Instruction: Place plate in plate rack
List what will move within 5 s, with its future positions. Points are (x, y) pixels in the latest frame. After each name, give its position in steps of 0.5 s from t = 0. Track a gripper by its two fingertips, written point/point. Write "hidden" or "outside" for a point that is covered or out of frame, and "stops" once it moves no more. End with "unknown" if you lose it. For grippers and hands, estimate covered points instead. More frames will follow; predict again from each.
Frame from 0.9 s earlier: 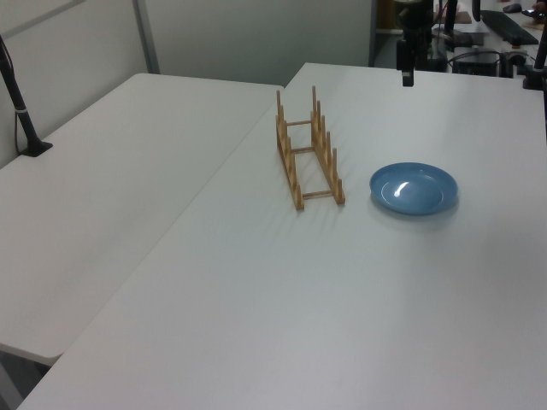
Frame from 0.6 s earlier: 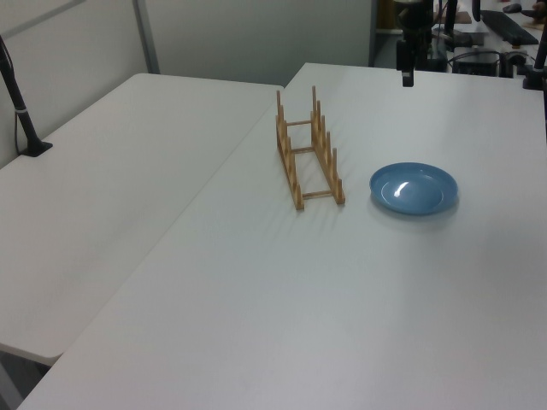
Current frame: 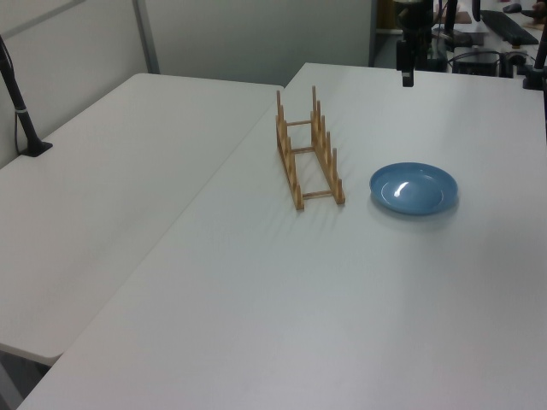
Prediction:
blue plate: (414, 189) (414, 189) (414, 189) (414, 189) (414, 189) (412, 192) (409, 189) (400, 140) (358, 92) (321, 67) (310, 68)
gripper: (421, 69)/(409, 86) (421, 71)/(408, 89) (418, 89)/(411, 100) (416, 140)/(413, 150) (413, 161)/(413, 170) (408, 173)/(408, 176) (406, 169)/(406, 170) (404, 117)/(404, 118) (369, 63)/(369, 64) (343, 33)/(342, 34) (332, 34)/(331, 36)

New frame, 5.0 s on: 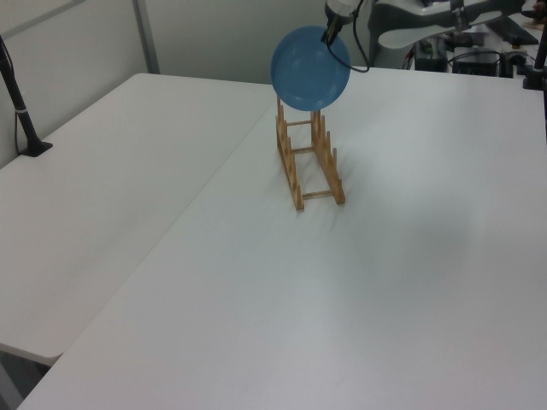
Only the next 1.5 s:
blue plate: (310, 68) (302, 87) (300, 104) (302, 105)
gripper: (332, 34)/(331, 36) (323, 53)/(322, 55) (318, 65)/(316, 72) (323, 60)/(310, 90)

